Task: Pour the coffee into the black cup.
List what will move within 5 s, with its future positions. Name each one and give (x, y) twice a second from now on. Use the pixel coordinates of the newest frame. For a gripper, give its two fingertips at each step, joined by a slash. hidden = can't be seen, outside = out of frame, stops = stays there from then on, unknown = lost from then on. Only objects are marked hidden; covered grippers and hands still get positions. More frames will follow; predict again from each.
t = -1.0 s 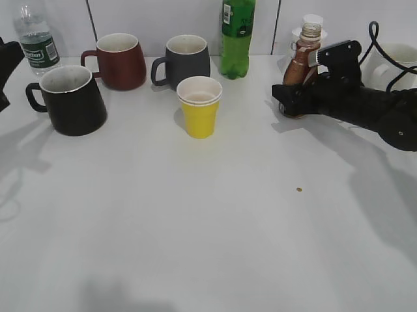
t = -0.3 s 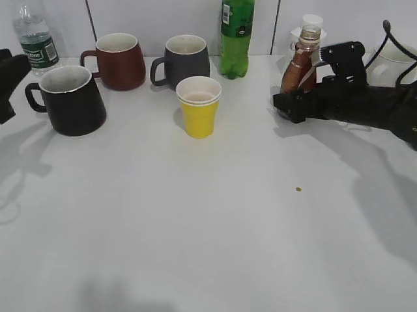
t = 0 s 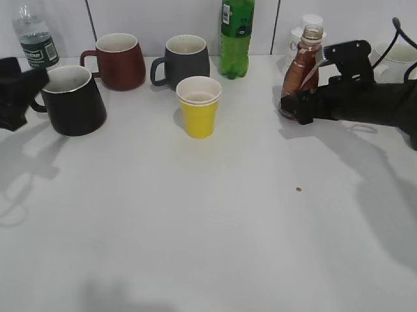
brown coffee bottle: (301, 74) (307, 73) stops
robot's left gripper: (20, 65)/(46, 74) (57, 92)/(83, 104) (49, 118)/(75, 120) (18, 126)/(45, 126) outside/(25, 137) outside/(0, 109) outside stops
robot's right gripper: (285, 104)/(315, 96) (305, 103)/(337, 97) (323, 96)/(357, 95) (344, 91)/(383, 85) (354, 101)/(398, 99) (377, 53)/outside outside outside stops

